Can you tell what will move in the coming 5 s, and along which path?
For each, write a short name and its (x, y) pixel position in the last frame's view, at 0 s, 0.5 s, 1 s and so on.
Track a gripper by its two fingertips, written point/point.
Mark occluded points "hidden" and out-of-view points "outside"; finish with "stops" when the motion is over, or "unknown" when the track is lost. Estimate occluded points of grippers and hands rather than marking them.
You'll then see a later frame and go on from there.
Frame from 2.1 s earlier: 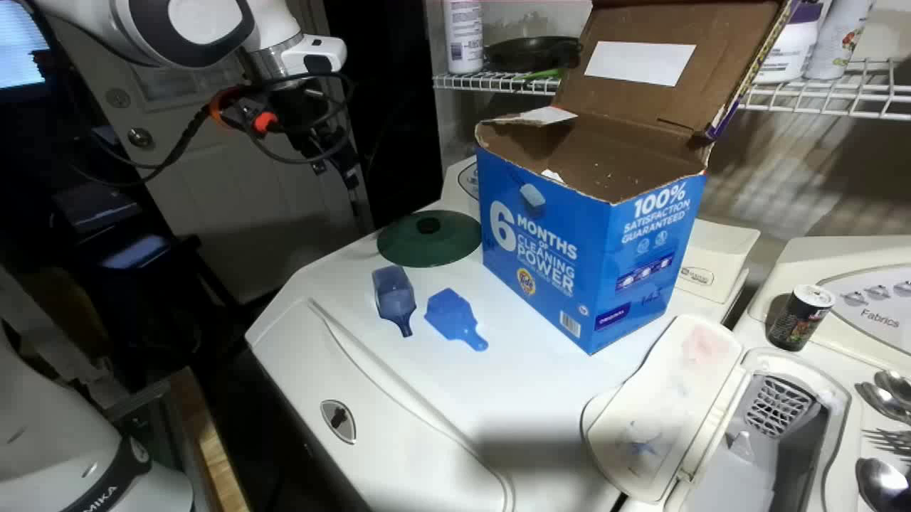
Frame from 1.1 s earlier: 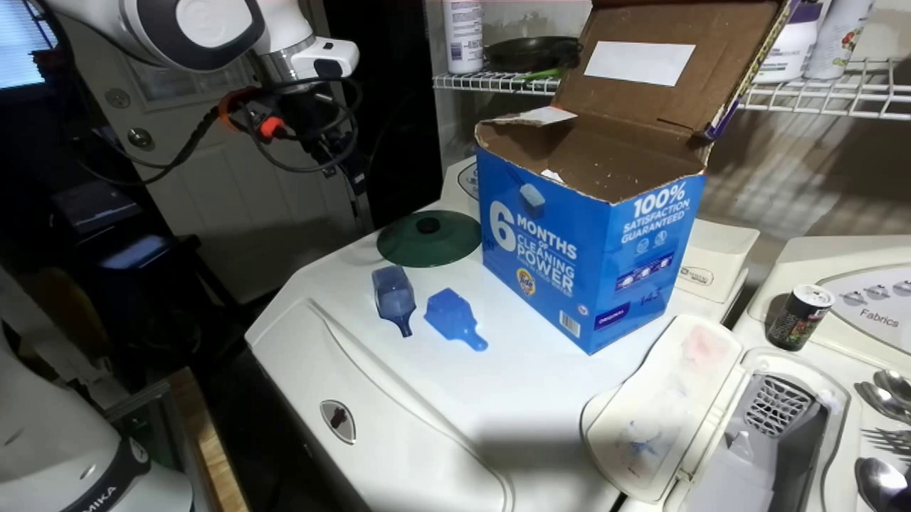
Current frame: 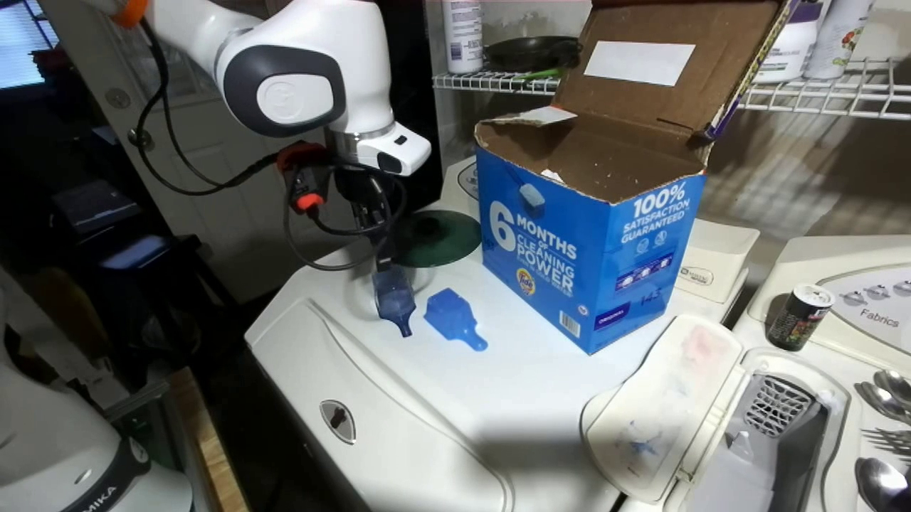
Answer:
gripper: (384, 268)/(370, 236) (393, 291)/(377, 262) (402, 290)/(383, 263) (411, 290)/(389, 264) (411, 287)/(389, 260) (412, 295)/(390, 268) (412, 299)/(391, 271) (411, 299)/(392, 273) stops

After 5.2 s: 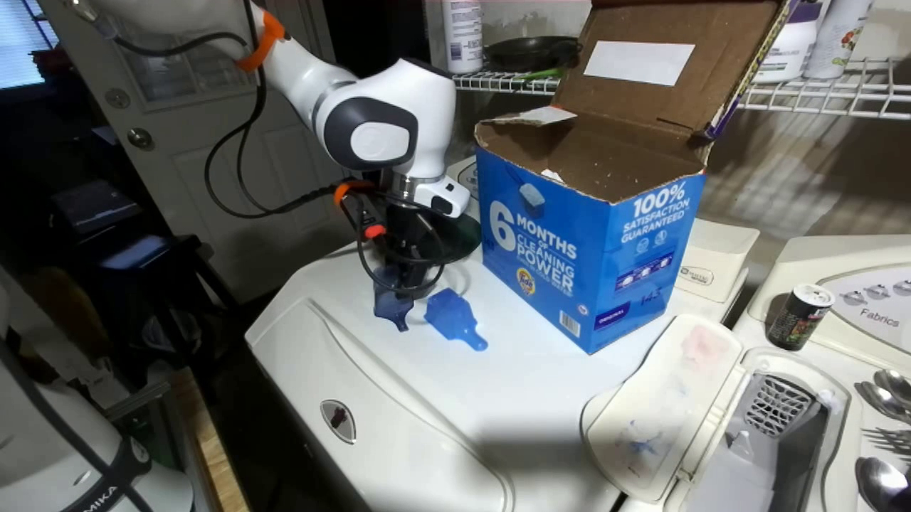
dark translucent blue scoop: (393, 296) (405, 288) (417, 279) (428, 273) (438, 269) (438, 264) (429, 263) (442, 266) (450, 267) stops
gripper: (402, 297)/(390, 278) (401, 285)/(390, 273) (419, 273)/(407, 264) (440, 261)/(427, 258) (446, 253)/(433, 253) (441, 252)/(430, 252) (432, 255)/(414, 254) (416, 252)/(397, 248) (408, 241)/(391, 234) (429, 236)/(415, 218) (439, 242)/(432, 211)

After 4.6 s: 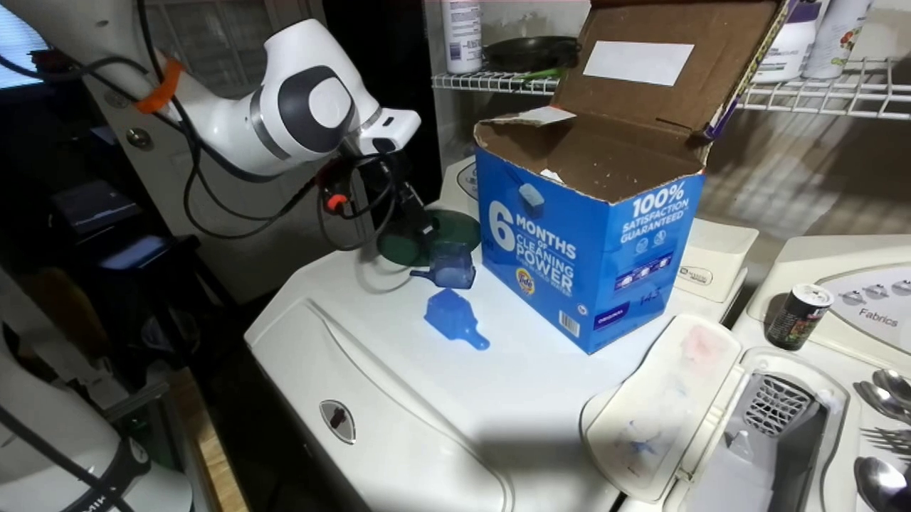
dark translucent blue scoop: (450, 267) (450, 267) (450, 267) (450, 267) (448, 267) (445, 267) (443, 267) (436, 262) (425, 257) (411, 253) (402, 251)
gripper: (434, 236)/(422, 216) (437, 240)/(432, 209) (444, 249)/(443, 218) (453, 259)/(450, 229) (460, 268)/(454, 239) (458, 275)/(454, 255) (451, 270)/(449, 257) (444, 267)/(442, 255) (434, 259)/(432, 246) (420, 251)/(420, 237) (408, 255)/(411, 241)

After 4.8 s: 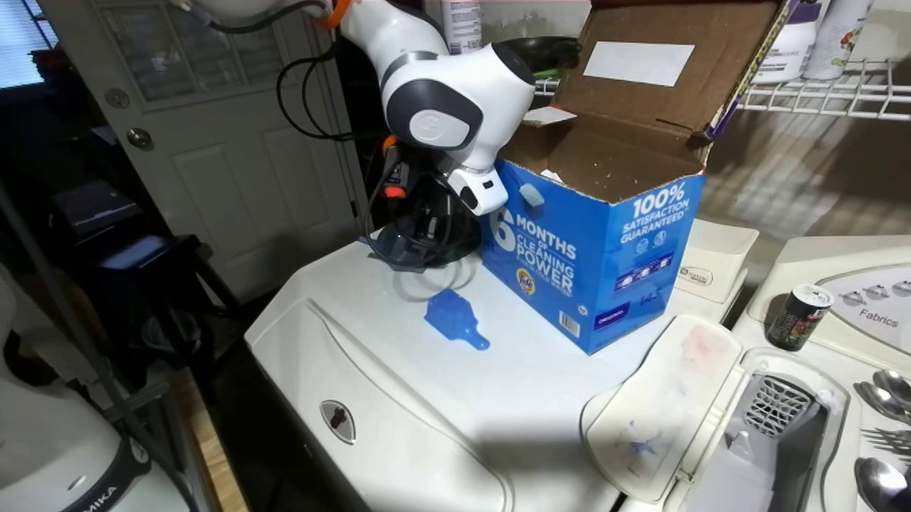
dark translucent blue scoop: (403, 252) (401, 249) (400, 247) (403, 246) (407, 251) (407, 252) (398, 257) (390, 261) (384, 265) (382, 268) (383, 274)
gripper: (412, 252)/(413, 237) (408, 258)/(412, 244) (408, 260)/(414, 245) (411, 259)/(420, 245) (416, 265)/(427, 252) (409, 265)/(420, 251) (398, 278)/(407, 263) (397, 274)/(400, 258) (397, 277)/(398, 257) stops

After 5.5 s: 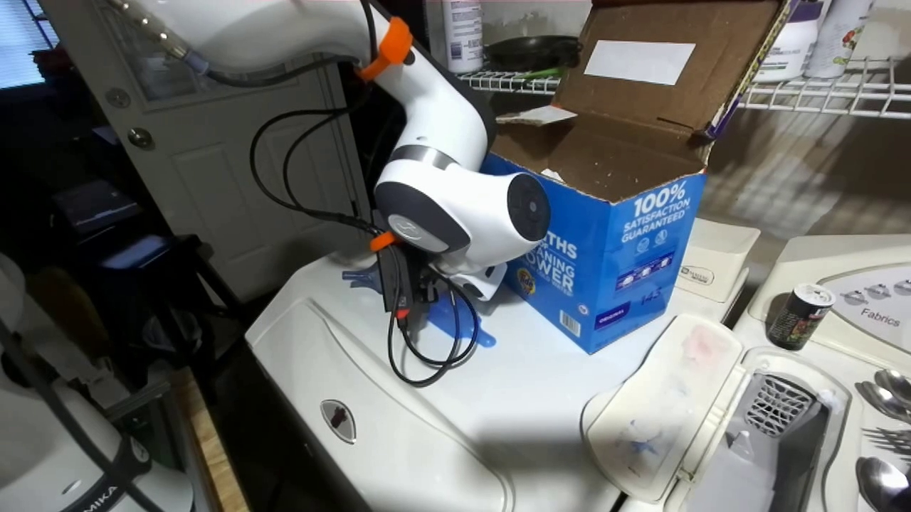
dark translucent blue scoop: (384, 277) (391, 284) (393, 284) (395, 285) (399, 287) stops
gripper: (401, 287)/(397, 263) (401, 298)/(395, 267) (406, 311)/(396, 265) (409, 307)/(396, 263) (410, 301)/(397, 260) (404, 285)/(391, 253) (396, 276)/(387, 257) (410, 272)/(397, 258) (414, 262)/(398, 251) (421, 272)/(405, 264) (421, 268)/(413, 265)

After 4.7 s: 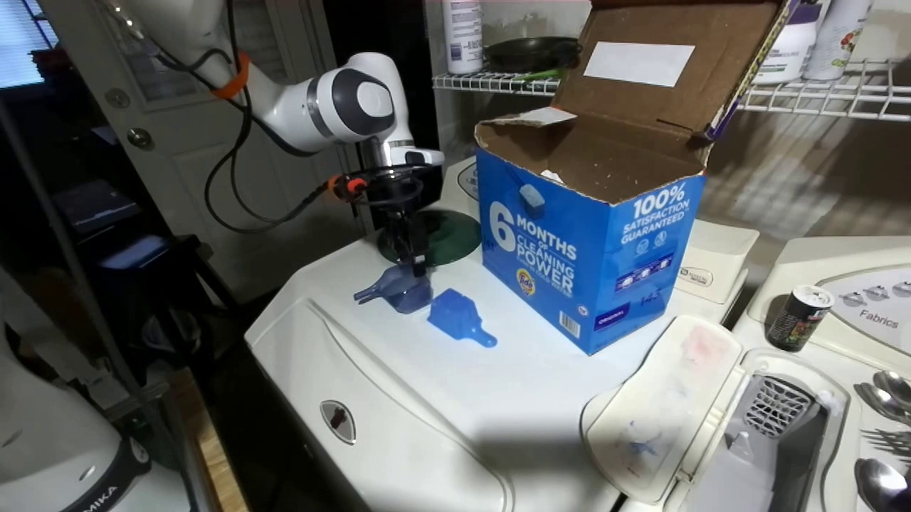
dark translucent blue scoop: (400, 289) (403, 287) (404, 287) (406, 287) (407, 287) (406, 286) (399, 263) (385, 251) (373, 257) (374, 261) (376, 265)
gripper: (421, 273)/(406, 267) (423, 263)/(418, 262) (427, 259)/(427, 259) (428, 258)/(421, 256) (422, 266)/(410, 262) (414, 276)/(409, 274) (406, 256)/(405, 256) (391, 246)/(391, 245) (377, 254)/(377, 253) (380, 263)/(379, 260) (387, 271)/(386, 257)

